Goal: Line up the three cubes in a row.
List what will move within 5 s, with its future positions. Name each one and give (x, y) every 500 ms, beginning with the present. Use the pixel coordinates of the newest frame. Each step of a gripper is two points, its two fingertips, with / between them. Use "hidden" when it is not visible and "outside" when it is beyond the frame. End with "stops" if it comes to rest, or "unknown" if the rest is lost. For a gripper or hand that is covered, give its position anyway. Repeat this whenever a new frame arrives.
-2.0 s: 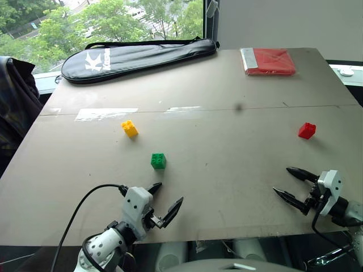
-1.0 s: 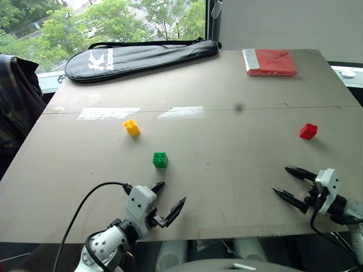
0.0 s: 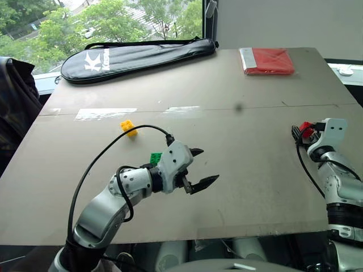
red block: (307, 131) (305, 130) (264, 152) (252, 154) (248, 150) (243, 154) (243, 154) stops
green block: (158, 160) (158, 160) (158, 160) (158, 160) (158, 160) (158, 160) (158, 160) (158, 160) (163, 159) (174, 155) (195, 151)
left gripper: (204, 151)/(220, 175) (208, 148)/(222, 175) (207, 153)/(219, 180) (205, 152)/(216, 179) (201, 153)/(212, 180) (199, 154)/(210, 180) (190, 157)/(202, 181) (167, 162)/(185, 180) (152, 158)/(174, 169) (168, 154)/(183, 163) (191, 149)/(201, 157)
right gripper: (316, 124)/(293, 126) (311, 128)/(298, 130) (271, 148)/(256, 152) (259, 150)/(244, 154) (255, 149)/(240, 149) (250, 153)/(235, 152) (259, 153)/(242, 158) (277, 153)/(264, 173) (284, 156)/(275, 182) (285, 157)/(276, 185) (285, 160)/(278, 190)

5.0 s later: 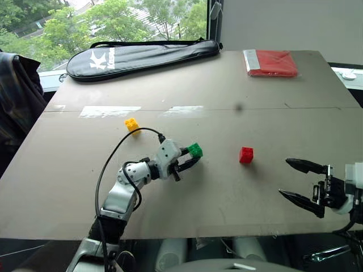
green block: (195, 151) (222, 155) (225, 152) stops
yellow block: (130, 128) (130, 128) (130, 128) (130, 128) (130, 128) (130, 128) hidden hidden (150, 129) (205, 152) (204, 151)
left gripper: (191, 149)/(201, 157) (220, 151)/(225, 162) (223, 148)/(227, 159) (225, 142)/(226, 163) (184, 136)/(196, 151) (121, 130)/(148, 133) (121, 124)/(147, 124) (123, 120)/(146, 119) (147, 126)/(158, 128) (207, 146)/(214, 159) (206, 146)/(212, 159)
right gripper: (285, 160)/(278, 190) (285, 164)/(277, 195) (285, 164)/(276, 194) (285, 163)/(276, 194) (281, 153)/(273, 183) (273, 139)/(267, 167) (274, 138)/(267, 166) (276, 141)/(267, 169) (277, 146)/(269, 174) (282, 157)/(275, 185) (284, 156)/(277, 185)

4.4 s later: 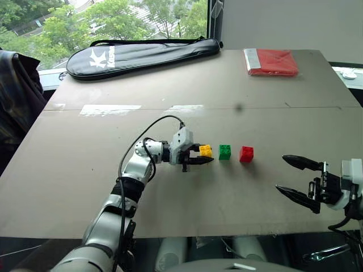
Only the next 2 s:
left gripper: (207, 146)/(214, 159) (206, 146)/(212, 159) (206, 145)/(210, 158) (205, 143)/(208, 159) (204, 139)/(207, 161)

